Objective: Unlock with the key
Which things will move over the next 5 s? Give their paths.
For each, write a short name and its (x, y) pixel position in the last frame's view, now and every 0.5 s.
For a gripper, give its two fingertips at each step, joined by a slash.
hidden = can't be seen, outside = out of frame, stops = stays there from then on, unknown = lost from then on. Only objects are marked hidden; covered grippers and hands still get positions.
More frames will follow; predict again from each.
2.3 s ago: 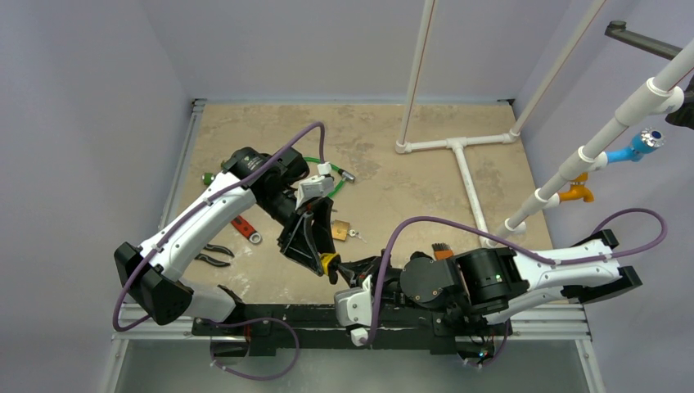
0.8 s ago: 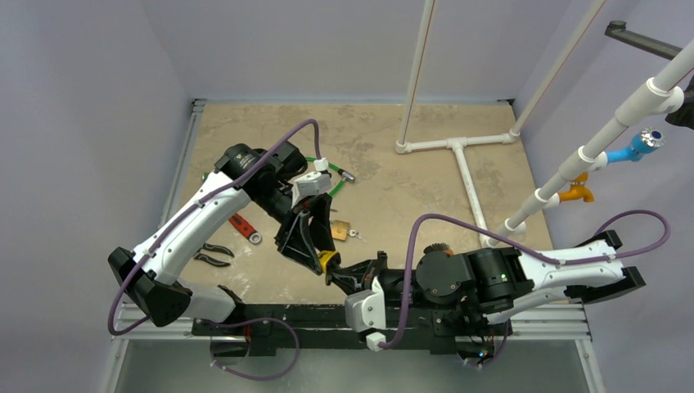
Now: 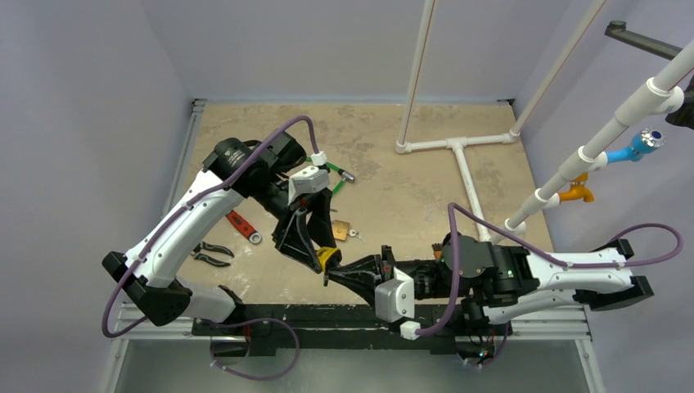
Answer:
yellow padlock: (326, 256) (326, 255) (326, 254) (323, 251) (320, 245) (318, 234) (316, 230) (313, 229) (313, 223) (312, 219) (308, 206)
small silver keys on a ring: hidden hidden hidden hidden hidden hidden (335, 252) (338, 249) (338, 240) (337, 235) (331, 220)
robot's left gripper: (336, 256)/(323, 269) (336, 255)/(323, 268) (336, 255)/(322, 269) (333, 252)/(320, 266) (331, 243)/(317, 259) (330, 228)/(317, 245) (330, 228)/(317, 246) (327, 227)/(313, 246) (326, 218)/(314, 237) (324, 213)/(312, 231) (318, 200)/(307, 219)
robot's right gripper: (327, 273)/(327, 271) (325, 271)/(325, 269) (327, 266)/(327, 264) (327, 263)/(327, 261) (323, 258)/(323, 256) (317, 253)/(318, 250) (313, 255)/(315, 245) (316, 257)/(320, 237) (314, 262)/(322, 223) (327, 258)/(339, 201) (354, 220)/(368, 189)

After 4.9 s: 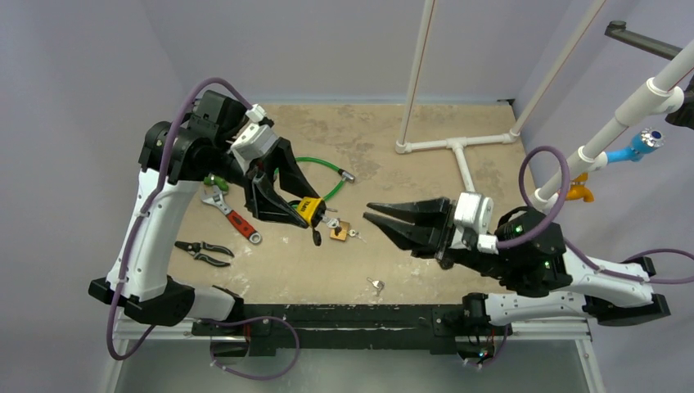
yellow padlock: (309, 208) (304, 199) (302, 195) (297, 182) (291, 202) (292, 225) (295, 237) (299, 245) (298, 251) stops
small silver keys on a ring: (332, 223) (329, 213) (326, 207) (333, 257) (339, 276) stops
small silver keys on a ring: (376, 286) (376, 286) (376, 286) (376, 286) (376, 286) hidden hidden hidden hidden hidden (376, 304)
robot's left gripper: (319, 203)/(309, 222) (314, 192)/(304, 212) (311, 188)/(303, 208) (306, 175)/(299, 195) (297, 197)/(296, 210) (292, 223)/(293, 235) (297, 233)/(298, 245) (300, 242)/(302, 253) (301, 241)/(304, 255) (306, 215)/(311, 245) (313, 219)/(315, 249)
robot's right gripper: (360, 214)/(364, 202) (337, 234)/(354, 197) (325, 221)/(341, 193) (337, 187)/(338, 186) (339, 225)/(356, 214) (345, 281)/(358, 267) (343, 277)/(358, 266) (361, 280)/(376, 272) (367, 289)/(381, 283) (369, 286)/(370, 286) (359, 284)/(372, 277)

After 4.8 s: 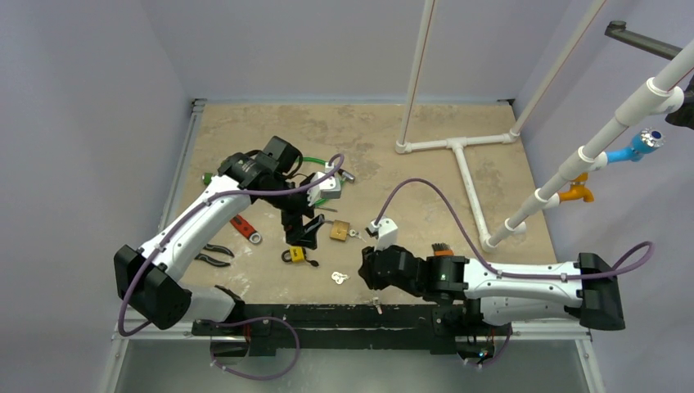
small silver keys on a ring: (376, 304) hidden hidden hidden (347, 262) (349, 253) (351, 242) (349, 243) (346, 246) stops
robot's left gripper: (313, 217)/(316, 247) (311, 221)/(314, 251) (311, 220)/(313, 251) (317, 231)/(317, 256) (345, 231)/(333, 250) (350, 229)/(332, 252) (345, 243)/(335, 255) (340, 250)/(339, 252) (334, 253)/(333, 255) (334, 247)/(332, 250) (333, 247)/(333, 248)
robot's right gripper: (359, 272)/(366, 268) (368, 302)/(381, 296) (374, 304)/(379, 301) (368, 295)/(369, 294) (357, 268)/(358, 267) (356, 250)/(357, 250) (351, 239)/(352, 239) (349, 239)/(350, 239) (345, 243)/(346, 242) (346, 243)/(347, 243) (341, 247)/(354, 235)

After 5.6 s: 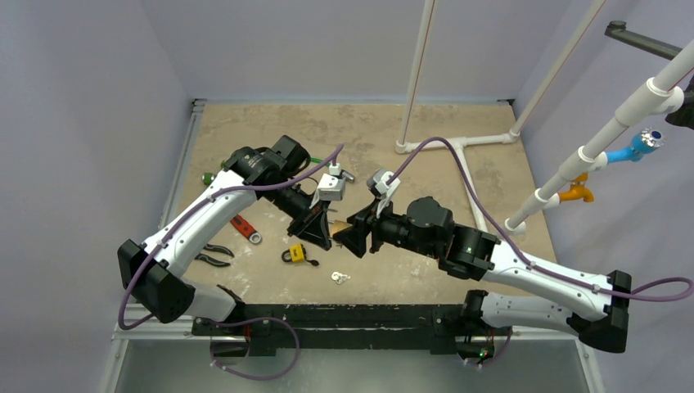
small silver keys on a ring: (338, 244) (340, 247) (343, 246) (361, 240) (372, 230) (379, 225) (381, 221) (383, 218) (361, 221) (344, 223) (334, 225)
green cable lock: (310, 182) (310, 182) (310, 182) (310, 182) (310, 182) (310, 182) (310, 185) (306, 200) (281, 219) (264, 231) (265, 231)
robot's left gripper: (331, 247)/(330, 248) (330, 246)/(330, 247) (332, 242)/(330, 247) (328, 170)/(333, 199) (334, 152)/(335, 178) (339, 160)/(335, 180) (339, 171)/(337, 178) (331, 168)/(331, 169) (282, 152)/(282, 155) (268, 210)/(269, 212) (270, 198)/(270, 201)
robot's right gripper: (334, 234)/(346, 220) (334, 244)/(341, 232) (339, 238)/(340, 237) (362, 231)/(362, 231) (373, 225)/(374, 224) (381, 220)/(381, 220) (383, 215)/(384, 215) (388, 211)/(389, 210) (370, 201)/(371, 200) (338, 214)/(339, 213) (330, 215)/(331, 214)

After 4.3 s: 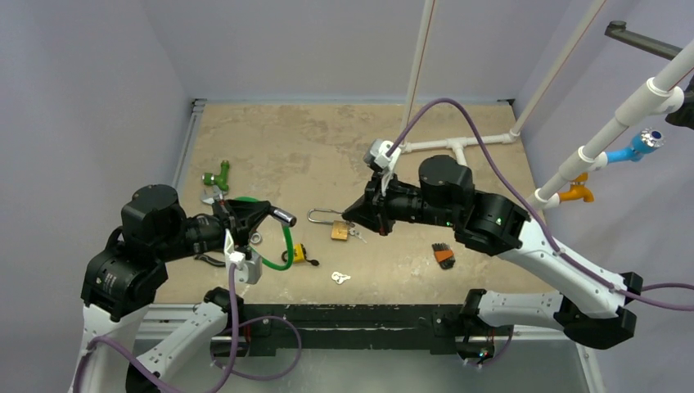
small silver keys on a ring: (347, 223) (337, 225) (328, 224) (318, 224) (312, 223) stops
robot's right gripper: (344, 212)/(345, 211) (336, 216)/(336, 215) (319, 216)/(319, 215) (312, 217)/(312, 215) (309, 217)/(309, 216) (310, 214)/(310, 213) (309, 214)/(310, 213) (304, 219)/(305, 218) (313, 218)/(313, 217) (310, 220)/(311, 219) (308, 221)/(308, 220)

